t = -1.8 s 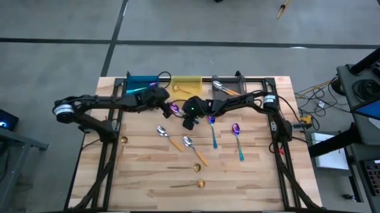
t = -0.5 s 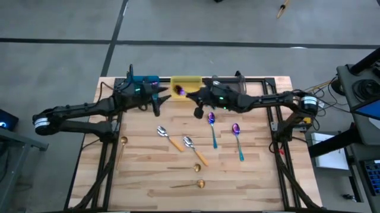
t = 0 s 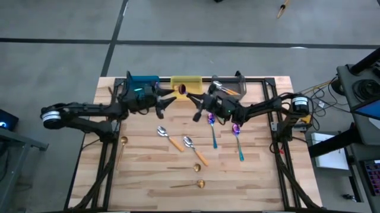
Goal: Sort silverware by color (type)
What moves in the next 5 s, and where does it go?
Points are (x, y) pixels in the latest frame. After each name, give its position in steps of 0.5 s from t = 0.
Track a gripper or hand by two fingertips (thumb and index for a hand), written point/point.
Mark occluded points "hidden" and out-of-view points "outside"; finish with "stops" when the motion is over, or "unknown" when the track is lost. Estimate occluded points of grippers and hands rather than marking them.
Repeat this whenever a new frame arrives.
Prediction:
iridescent spoon: (191, 96) (184, 96) (183, 98) (180, 101) (173, 109) (175, 111) (176, 112) (179, 103) (184, 97) stops
robot's left gripper: (174, 91)/(176, 96) (181, 90)/(182, 95) (181, 92)/(181, 93) (180, 95)/(180, 95) (175, 106)/(175, 106) (178, 108)/(178, 108) (178, 109)/(178, 109) (177, 101)/(178, 105) (176, 94)/(179, 101) (181, 92)/(184, 98) (188, 93)/(190, 99)
robot's right gripper: (188, 93)/(188, 93) (181, 93)/(181, 93) (181, 94)/(181, 94) (179, 99)/(181, 95) (179, 107)/(180, 100) (170, 111)/(171, 104) (170, 107)/(170, 107) (174, 96)/(174, 96) (188, 86)/(188, 85) stops

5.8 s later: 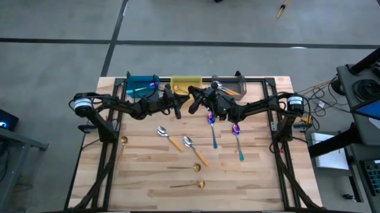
iridescent spoon: (186, 96) (182, 92) (168, 84) (152, 86) (145, 87) stops
robot's left gripper: (190, 96)/(190, 96) (185, 94)/(185, 94) (170, 88)/(170, 88) (147, 84)/(147, 84) (137, 87)/(137, 87) (139, 88)/(139, 88) (143, 86)/(143, 86) (144, 85)/(144, 85) (144, 85)/(144, 85) (146, 81)/(148, 82) (156, 90)/(158, 92)
robot's right gripper: (189, 87)/(190, 86) (189, 87)/(193, 84) (194, 85)/(199, 81) (207, 78)/(212, 73) (213, 68)/(218, 63) (215, 64)/(220, 60) (216, 63)/(220, 60) (216, 64)/(220, 60) (216, 64)/(220, 60) (214, 67)/(219, 63) (204, 87)/(208, 83)

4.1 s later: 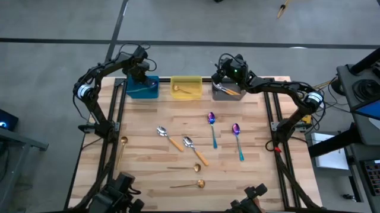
robot's left gripper: (143, 83)/(144, 84) (149, 82)/(151, 83) (158, 92)/(159, 94) (162, 99)/(163, 101) (165, 103)/(166, 105) (168, 112)/(169, 115) (167, 127)/(167, 129) (167, 134)/(166, 136) (168, 147)/(167, 150) (174, 159)/(174, 161) (179, 170)/(178, 172)
robot's right gripper: (216, 64)/(220, 60) (212, 70)/(217, 66) (203, 90)/(207, 85) (199, 97)/(202, 93) (192, 106)/(195, 101) (192, 122)/(196, 117) (207, 138)/(211, 133) (202, 160)/(204, 153) (202, 166)/(205, 160) (201, 168)/(204, 162) (201, 171)/(205, 165)

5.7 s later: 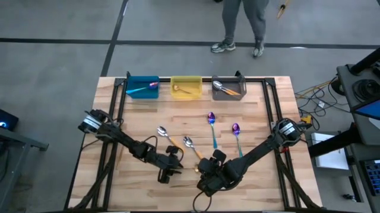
gold spoon: (188, 167) (188, 168) (188, 169) (185, 162) (183, 144) (181, 119) (176, 96) (174, 93) (175, 87) (177, 80) (179, 81)
robot's left gripper: (183, 168)/(182, 173) (185, 167)/(184, 170) (185, 167)/(185, 168) (183, 163)/(183, 163) (180, 149)/(180, 149) (178, 116)/(178, 116) (173, 98)/(173, 98) (169, 94)/(169, 94) (171, 86)/(171, 86) (175, 82)/(175, 82) (176, 83)/(176, 83)
robot's right gripper: (201, 171)/(204, 165) (200, 169)/(204, 163) (200, 169)/(203, 163) (199, 167)/(202, 160) (199, 156)/(202, 149) (199, 134)/(202, 128) (196, 113)/(197, 109) (189, 105)/(189, 103) (188, 87)/(189, 85) (181, 81)/(185, 75) (181, 75)/(186, 70)

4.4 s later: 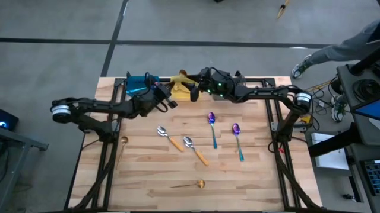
gold spoon: (177, 80) (178, 81) (181, 82) (183, 84) (186, 86) (191, 90) (191, 92) (188, 94) (183, 85) (177, 75) (171, 64)
robot's left gripper: (174, 82)/(174, 82) (176, 83)/(176, 83) (176, 83)/(176, 83) (178, 84)/(178, 84) (181, 88)/(182, 90) (181, 96)/(182, 101) (182, 98)/(183, 104) (189, 97)/(189, 103) (189, 98)/(189, 98) (186, 87)/(186, 87) (170, 63)/(170, 63)
robot's right gripper: (182, 82)/(186, 76) (181, 76)/(186, 70) (182, 74)/(185, 71) (182, 74)/(182, 73) (184, 78)/(185, 78) (189, 85)/(189, 84) (187, 88)/(187, 88) (183, 90)/(183, 90) (182, 88)/(182, 87) (178, 81)/(179, 74) (184, 61)/(188, 55)

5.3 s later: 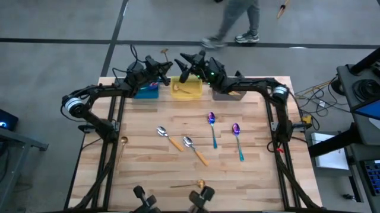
gold spoon: (167, 57) (165, 57) (164, 56) (166, 54) (174, 59) (179, 65) (182, 78) (181, 80) (180, 79) (182, 81) (183, 83)
hand on the right: (190, 211)/(195, 206) (187, 210)/(191, 204) (183, 209)/(188, 202) (187, 209)/(191, 203) (198, 210)/(202, 203) (203, 208)/(207, 199) (205, 208)/(209, 200) (203, 207)/(206, 200) (203, 208)/(205, 200) (205, 210)/(208, 203) (208, 212)/(211, 206)
robot's left gripper: (172, 63)/(172, 63) (172, 63)/(172, 63) (172, 62)/(173, 62) (175, 67)/(176, 70) (167, 81)/(168, 85) (158, 82)/(160, 86) (156, 71)/(159, 76) (148, 63)/(153, 67) (144, 61)/(149, 65) stops
robot's right gripper: (176, 59)/(181, 54) (168, 58)/(171, 54) (165, 57)/(166, 56) (165, 56)/(166, 56) (180, 61)/(180, 60) (183, 67)/(183, 67) (187, 80)/(187, 79) (185, 81)/(185, 81) (183, 80)/(183, 80) (184, 81)/(184, 81) (186, 85)/(186, 85)

